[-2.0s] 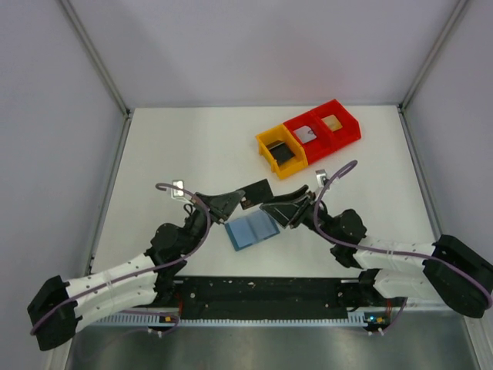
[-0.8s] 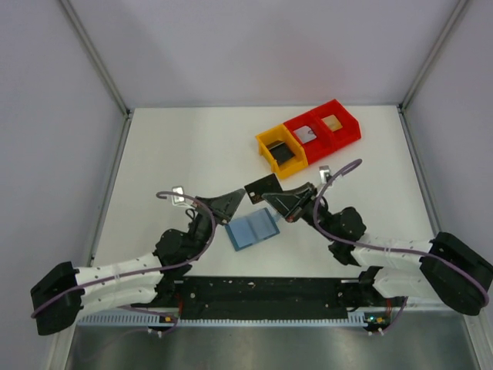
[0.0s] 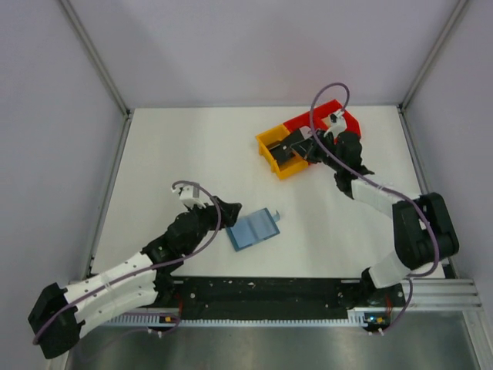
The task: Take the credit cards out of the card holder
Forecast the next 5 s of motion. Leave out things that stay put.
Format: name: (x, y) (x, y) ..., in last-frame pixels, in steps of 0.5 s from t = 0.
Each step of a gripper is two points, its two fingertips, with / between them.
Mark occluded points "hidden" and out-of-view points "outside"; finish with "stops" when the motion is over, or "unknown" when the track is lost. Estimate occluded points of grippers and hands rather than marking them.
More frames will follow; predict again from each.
black credit card: (295, 142) (285, 145) (284, 148) (283, 151) stops
robot's left gripper: (222, 206)/(239, 204) (223, 210)/(242, 209) (224, 213)/(243, 212) (228, 216)/(245, 214) (237, 224)/(253, 222) (239, 232)/(251, 229) (240, 236)/(247, 233) (240, 236)/(247, 233) (244, 237)/(250, 235) (229, 235)/(236, 232) (224, 240)/(232, 237)
robot's right gripper: (292, 145)/(292, 145) (285, 148)/(285, 148) (281, 157)/(283, 157) (294, 149)/(301, 150) (269, 198)/(276, 196) (259, 216)/(268, 214) (259, 222)/(269, 220) (259, 223)/(268, 221) (250, 229)/(257, 227) (237, 231)/(244, 228) (256, 221)/(267, 217)

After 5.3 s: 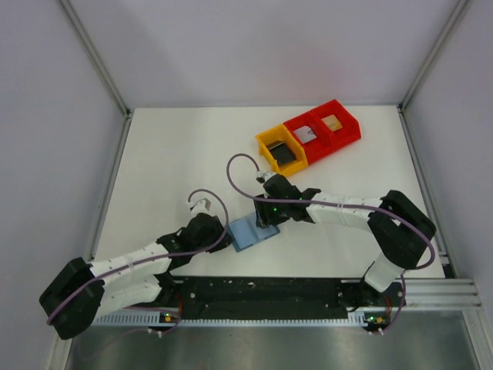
robot's right gripper: (258, 224)/(268, 220) (258, 225)/(268, 221) (252, 227)/(261, 224) (235, 231)/(243, 228) (258, 217)/(268, 214) (260, 221)/(270, 218) (260, 222)/(267, 220) (258, 222)/(266, 219) (261, 221)/(269, 219) (260, 223)/(266, 220) (257, 222)/(261, 221)

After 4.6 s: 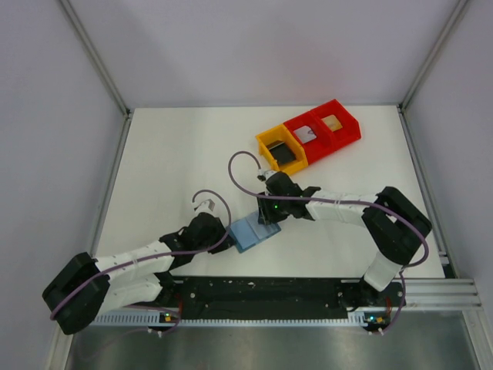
robot's left gripper: (234, 243)/(236, 242) (235, 243)/(236, 242) (236, 242)/(238, 241) (233, 235)/(235, 234) (240, 227)/(242, 227) (237, 234)/(239, 234) stops
robot's right gripper: (259, 222)/(265, 220) (256, 222)/(260, 221) (247, 231)/(249, 231) (252, 218)/(261, 215) (263, 220)/(272, 217) (263, 223)/(271, 220) (261, 224)/(266, 222) (259, 223)/(267, 220) (264, 221)/(273, 218) stops

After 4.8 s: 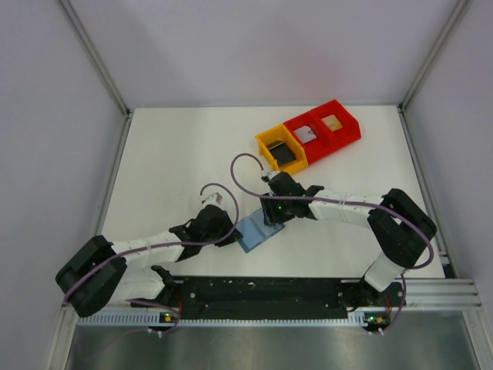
robot's right gripper: (265, 223)/(274, 219) (266, 224)/(273, 221) (269, 222)/(270, 222) (263, 220)/(263, 220) (249, 230)/(251, 229) (255, 223)/(260, 220) (253, 222)/(258, 220) (252, 225)/(255, 224) (253, 225)/(254, 224) (254, 224)/(254, 224) (258, 223)/(258, 223)

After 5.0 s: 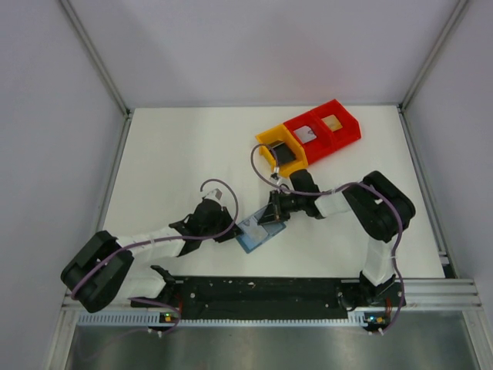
silver credit card: (253, 230) (255, 230) (256, 230) (257, 229) (257, 228) (257, 228) (258, 227) (260, 226) (260, 225) (268, 218) (289, 194)
robot's left gripper: (241, 233)/(243, 232) (241, 233)/(243, 232) (247, 228)/(249, 227) (248, 228)/(250, 228) (247, 229)/(249, 229) (248, 230)/(249, 229) (248, 229)/(249, 229) (248, 229)/(249, 229) (248, 229)/(249, 229) (248, 230)/(249, 229) (229, 224)/(241, 220)
robot's right gripper: (258, 223)/(258, 223) (260, 224)/(260, 224) (259, 223)/(259, 223) (259, 223)/(259, 223) (262, 221)/(262, 222) (259, 221)/(260, 221) (262, 220)/(262, 220) (262, 219)/(263, 219) (262, 221)/(262, 221) (274, 216)/(274, 216) (289, 187)/(289, 187)

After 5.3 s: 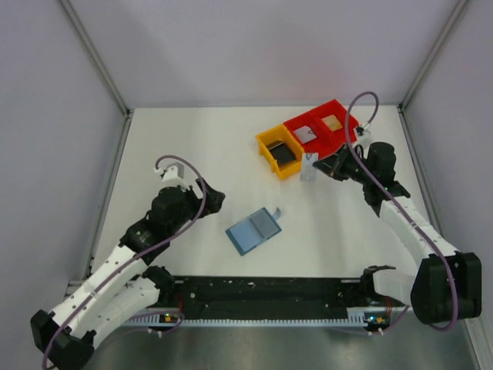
silver credit card: (309, 167) (320, 142) (315, 126) (306, 126) (303, 132) stops
robot's left gripper: (202, 201)/(223, 195) (160, 187)/(186, 181) (150, 192)/(178, 185) (151, 192)/(179, 185) (152, 192)/(179, 185) (160, 192)/(187, 187) (211, 206)/(229, 205) (237, 221)/(252, 219) (239, 234)/(249, 232) (240, 236)/(245, 235) (240, 236)/(245, 236)
robot's right gripper: (314, 163)/(314, 163) (330, 141)/(330, 141) (320, 116)/(320, 116) (310, 126)/(310, 126) (303, 131)/(307, 135) (313, 131)/(321, 135) (284, 187)/(293, 186) (268, 214)/(276, 212) (264, 220)/(272, 218) stops

